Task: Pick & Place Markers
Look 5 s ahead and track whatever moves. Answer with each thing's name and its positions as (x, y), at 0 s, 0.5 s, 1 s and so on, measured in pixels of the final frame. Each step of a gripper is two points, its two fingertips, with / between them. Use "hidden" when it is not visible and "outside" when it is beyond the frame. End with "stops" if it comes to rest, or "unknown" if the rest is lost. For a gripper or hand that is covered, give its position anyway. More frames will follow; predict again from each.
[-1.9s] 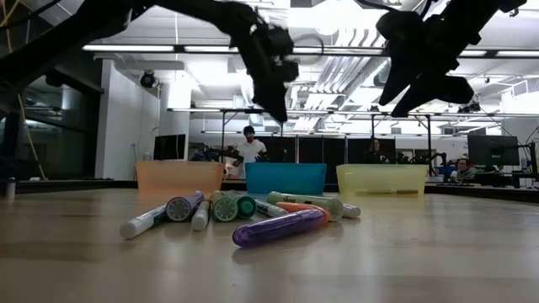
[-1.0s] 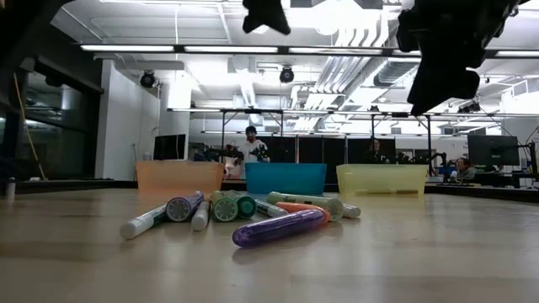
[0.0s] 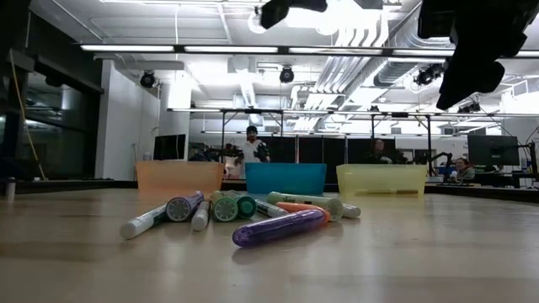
robot's left gripper: (325, 6)/(325, 6) outside (208, 3)/(208, 3) outside (109, 1)/(109, 1) (104, 3)/(104, 3) (104, 9)/(104, 9) (105, 12)/(105, 12) (104, 17)/(104, 17) (105, 22)/(105, 22) (105, 21)/(105, 21)
robot's right gripper: (442, 97)/(440, 109) (426, 84)/(427, 99) (346, 21)/(351, 41) (289, 56)/(303, 67) (299, 112)/(316, 117) (312, 156)/(328, 156) (318, 186)/(333, 183) (307, 186)/(323, 183) (321, 214)/(337, 211) (333, 221)/(350, 217) (355, 224)/(369, 221)

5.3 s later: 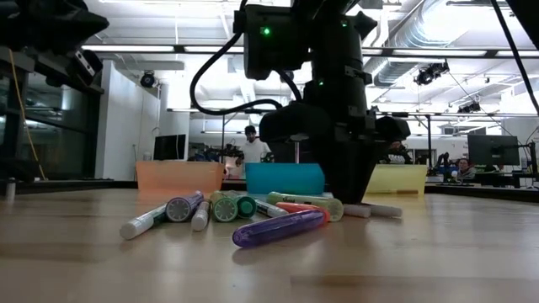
red-capped white marker: (356, 207) (362, 197) (359, 158) (363, 113) (373, 113) (382, 139) (384, 165) (376, 190) stops
blue-capped white marker: (328, 206) (328, 206) (337, 206) (349, 206) (362, 205) (376, 204) (391, 204) (406, 204) (423, 204) (442, 204) (461, 204)
robot's left gripper: (105, 23)/(105, 23) (105, 26)/(105, 26) (94, 29)/(94, 29) (90, 38)/(90, 38) (101, 46)/(101, 46) stops
robot's right gripper: (360, 223)/(365, 221) (360, 214)/(362, 213) (357, 157)/(359, 157) (364, 108)/(365, 108) (385, 103)/(385, 103) (394, 137)/(394, 137) (391, 162)/(390, 162) (389, 164)/(388, 162) (385, 159)/(387, 157) (371, 133)/(376, 132) (361, 128)/(377, 127)

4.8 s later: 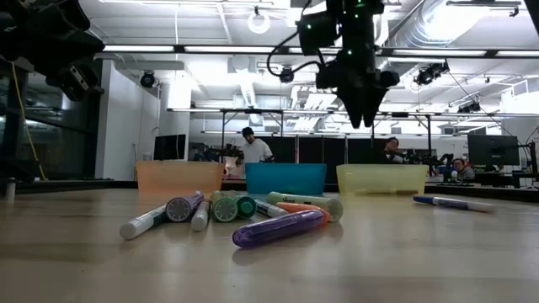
blue-capped white marker: (453, 204) (472, 204) (484, 204) (489, 204) (488, 204) (488, 204) (488, 204) (488, 204) (479, 204) stops
robot's right gripper: (360, 128)/(370, 126) (398, 164)/(418, 158) (456, 182)/(485, 179) (478, 191)/(514, 190) (467, 191)/(503, 191) (471, 208)/(507, 205) (463, 212)/(498, 210) (465, 212)/(489, 211) (467, 211)/(480, 211) (471, 211)/(473, 211) (470, 211)/(472, 211)

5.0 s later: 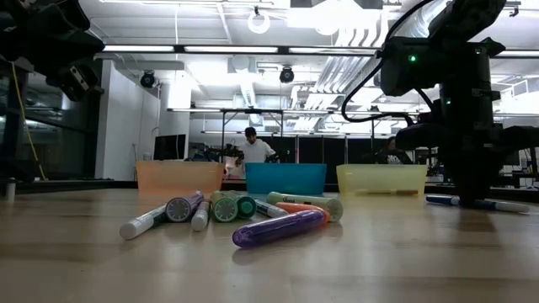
blue-capped white marker: (476, 204) (425, 178) (367, 126) (376, 127) (383, 157) (384, 173) (385, 191) stops
robot's right gripper: (470, 211)/(472, 211) (430, 185)/(431, 186) (350, 123)/(351, 123) (378, 125)/(378, 125) (384, 157)/(383, 156) (386, 170)/(385, 169) (388, 171)/(387, 166) (360, 151)/(365, 148) (326, 128)/(333, 129) (316, 110)/(327, 114) (307, 136)/(319, 144)

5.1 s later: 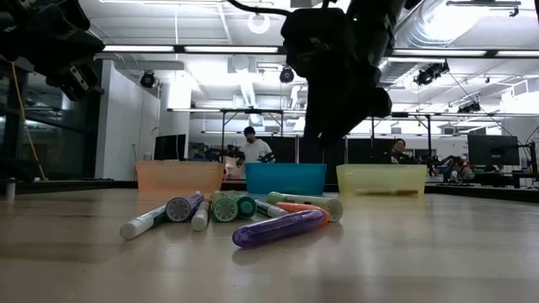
pink highlighter: hidden hidden hidden hidden hidden (307, 205) (318, 205) (321, 203) (315, 189) (304, 165) (292, 142)
orange highlighter: (303, 211) (303, 211) (303, 211) (302, 211) (286, 211) stops
thick pale green marker: (307, 205) (307, 205) (307, 205) (307, 205) (293, 205) stops
robot's right gripper: (307, 141)/(320, 150) (262, 142)/(277, 152) (302, 173)/(317, 174) (314, 200)/(329, 202) (293, 197)/(309, 200) (293, 208)/(309, 209) (320, 223)/(332, 221) (320, 223)/(327, 222) (320, 223)/(322, 222) (313, 202)/(314, 203) (291, 145)/(293, 146)

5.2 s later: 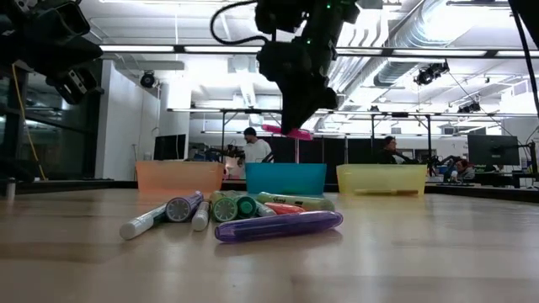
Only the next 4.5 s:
pink highlighter: (287, 132) (287, 134) (291, 145) (296, 160) (291, 158) (290, 157) hidden hidden hidden hidden
robot's right gripper: (285, 134)/(286, 135) (282, 135)/(283, 135) (294, 147)/(294, 147) (296, 163)/(296, 162) (291, 160)/(292, 159) (289, 159)/(292, 156) (289, 159)/(294, 158) (273, 117)/(282, 124) (245, 67)/(260, 85) (235, 48)/(258, 69)

